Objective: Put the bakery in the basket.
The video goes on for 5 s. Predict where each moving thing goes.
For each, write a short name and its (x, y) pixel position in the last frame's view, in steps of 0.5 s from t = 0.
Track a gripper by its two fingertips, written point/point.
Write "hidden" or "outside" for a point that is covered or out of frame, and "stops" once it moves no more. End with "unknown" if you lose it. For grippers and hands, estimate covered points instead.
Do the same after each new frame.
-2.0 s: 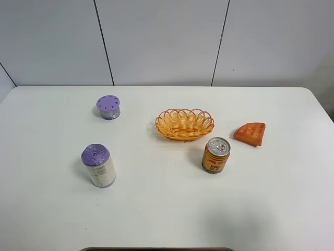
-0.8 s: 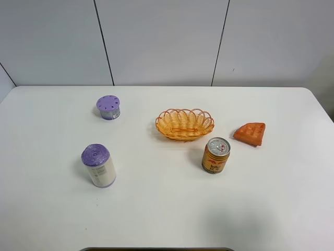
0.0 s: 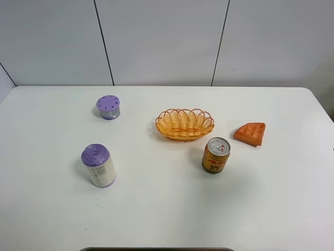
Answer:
orange-brown waffle wedge: (251, 133) (251, 133) (251, 133) (251, 133) (251, 133) (251, 133) (251, 133) (251, 133) (250, 134) (250, 133) (251, 121)
black robot gripper: outside (317, 143)/(321, 139) (295, 128)/(301, 117) (275, 130)/(279, 117) (257, 134)/(260, 121) (251, 141)/(253, 126) (248, 147)/(251, 130) (247, 149)/(250, 131) (248, 144)/(250, 135) (248, 144)/(250, 134) (248, 132)/(251, 123)

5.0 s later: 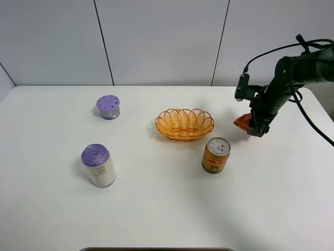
orange-brown waffle wedge: (250, 123) (242, 106) (220, 94) (200, 91) (193, 100) (188, 110) (186, 113) (186, 114) (184, 116) (181, 120) (181, 121)
black robot gripper: (248, 134)/(250, 124) (237, 116)/(240, 106) (209, 101)/(214, 91) (183, 90)/(190, 83) (174, 97)/(182, 90) (170, 110)/(178, 103) (169, 114)/(177, 106) (169, 115)/(176, 107) (169, 114)/(174, 105) (169, 112)/(171, 103) (171, 101)/(173, 90)

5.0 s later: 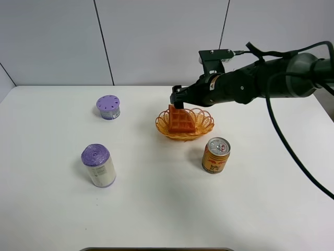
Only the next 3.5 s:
black robot gripper: (171, 99)/(174, 89) (198, 90)/(205, 79) (235, 82)/(237, 75) (300, 113)/(303, 104) outside outside outside outside

